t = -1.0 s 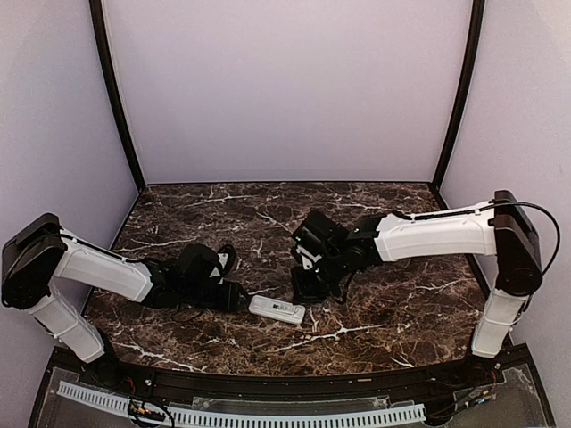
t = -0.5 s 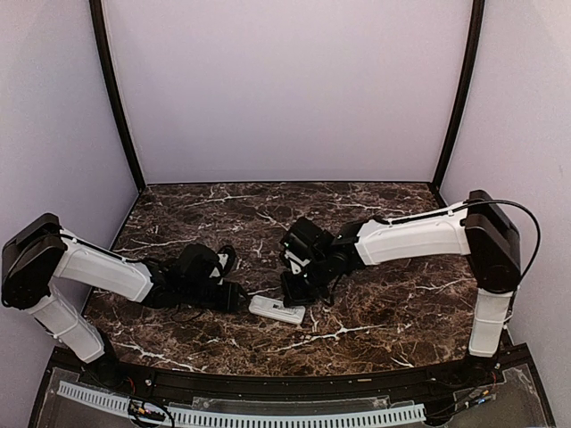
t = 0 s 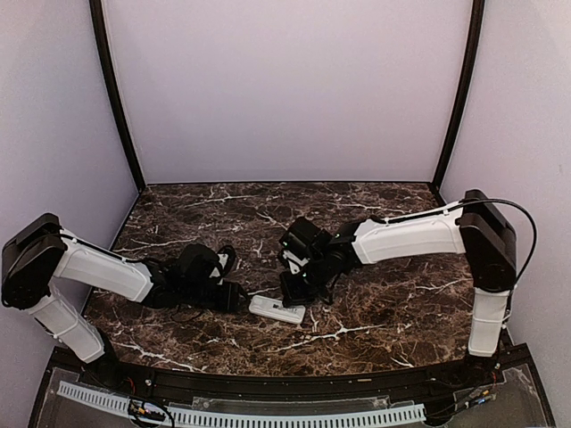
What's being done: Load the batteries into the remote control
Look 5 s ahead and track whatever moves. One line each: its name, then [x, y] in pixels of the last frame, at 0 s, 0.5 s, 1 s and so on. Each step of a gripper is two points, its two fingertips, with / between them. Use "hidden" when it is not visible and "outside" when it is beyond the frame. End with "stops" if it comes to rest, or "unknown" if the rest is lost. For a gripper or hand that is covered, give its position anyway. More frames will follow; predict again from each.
white remote control: [277, 309] [277, 309] [276, 310] [275, 300] [270, 259] [256, 216] [257, 222] [254, 244] [240, 279] stops
robot's left gripper: [236, 298]/[249, 299] [217, 272]/[238, 272] [186, 256]/[214, 251] [184, 258]/[211, 255] [199, 234]/[219, 236] [249, 216]/[256, 232] [263, 215]/[265, 225] [254, 229]/[267, 231] [232, 274]/[251, 273] [228, 282]/[247, 280] [220, 276]/[254, 273]
robot's right gripper: [284, 305]/[284, 305] [255, 296]/[280, 276] [255, 320]/[268, 296] [260, 316]/[267, 303] [257, 240]/[267, 230] [243, 207]/[247, 198] [246, 210]/[248, 201] [269, 182]/[293, 171] [304, 208]/[341, 201] [306, 216]/[342, 208] [302, 217]/[338, 208]

